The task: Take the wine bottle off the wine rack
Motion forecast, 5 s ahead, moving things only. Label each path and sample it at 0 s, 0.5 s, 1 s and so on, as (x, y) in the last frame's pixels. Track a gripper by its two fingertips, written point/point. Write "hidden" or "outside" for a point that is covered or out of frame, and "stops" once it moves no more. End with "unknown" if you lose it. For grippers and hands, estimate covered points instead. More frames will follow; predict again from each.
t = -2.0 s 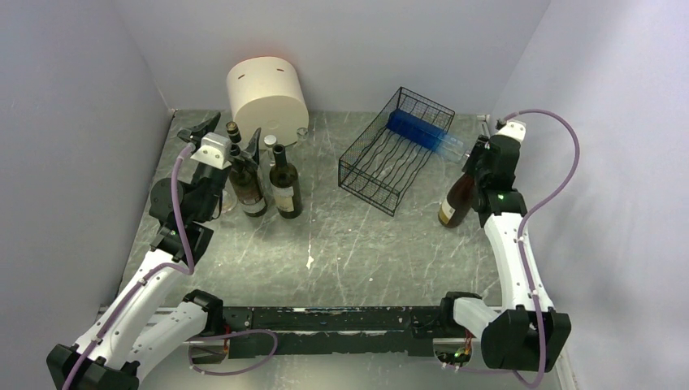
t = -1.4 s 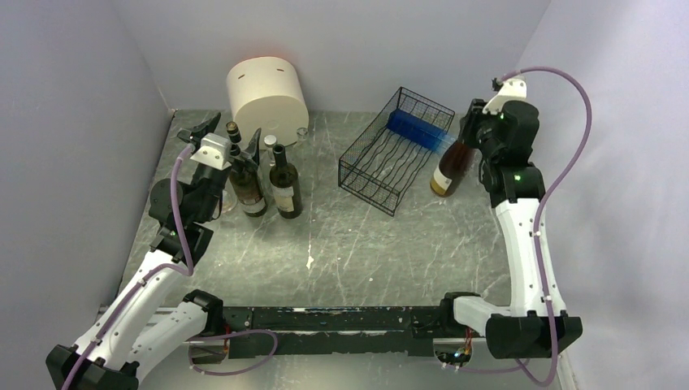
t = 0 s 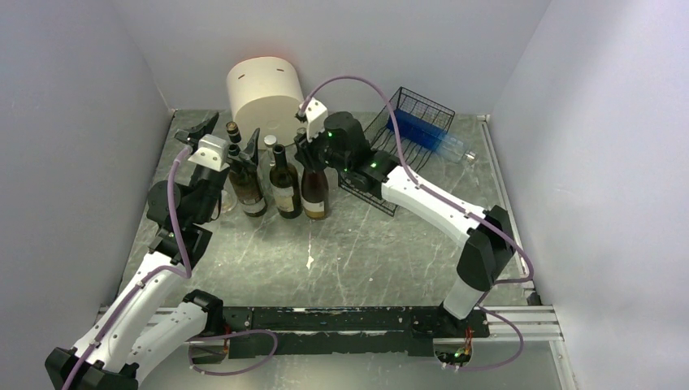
robot's right gripper: (297, 154)/(305, 147) (299, 155)/(308, 148) (298, 140)/(320, 126) (319, 126)/(352, 110) (406, 119)/(445, 122) (455, 146)/(480, 166) (456, 152)/(464, 178) (453, 150)/(453, 175) (454, 138)/(449, 160) (455, 131)/(447, 154) (456, 128)/(446, 151)

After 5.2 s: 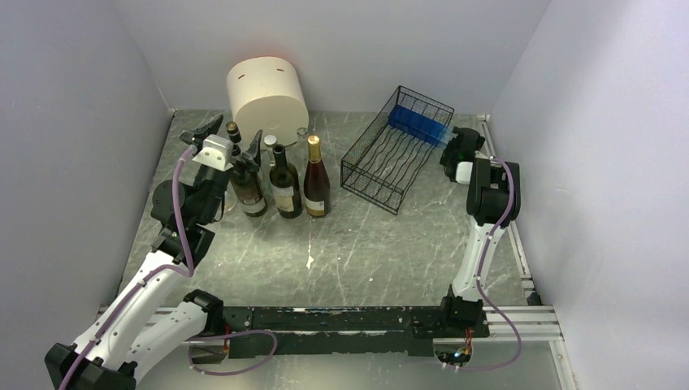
blue square glass bottle: (426, 128) (433, 136) (447, 152) (466, 168) (466, 177) (439, 192) (403, 214) (366, 224) (326, 218) (290, 213) (290, 214)
robot's left gripper: (224, 115)/(260, 129) (224, 115)/(261, 129) (225, 115)/(261, 130) (228, 116)/(263, 131) (231, 117)/(267, 132) (231, 117)/(267, 132) (230, 116)/(265, 131) (215, 119)/(251, 129) (195, 121)/(234, 125) stops
robot's right gripper: (455, 131)/(446, 151) (457, 138)/(449, 158) (472, 153)/(469, 174) (482, 158)/(492, 181) (481, 157)/(503, 175) (432, 168)/(460, 177) (401, 193)/(431, 193) (346, 207)/(369, 192) (291, 205)/(309, 182) (272, 206)/(289, 182) (269, 207)/(288, 183)

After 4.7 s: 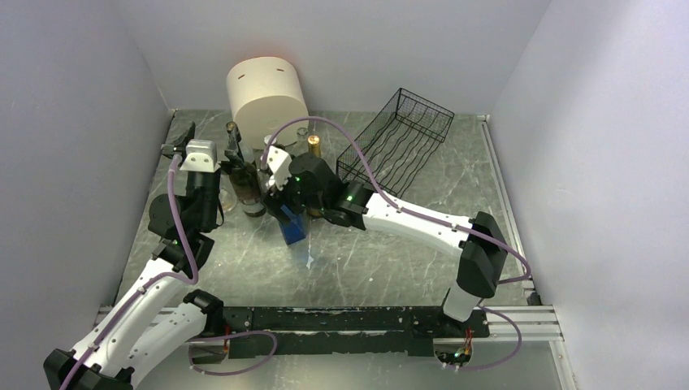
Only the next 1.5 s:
robot's left gripper: (195, 121)/(233, 125) (195, 121)/(234, 125) (197, 121)/(239, 126) (183, 101)/(228, 105)
robot's right gripper: (270, 209)/(287, 184) (267, 199)/(289, 172) (291, 157)/(323, 131) (438, 108)/(477, 118)

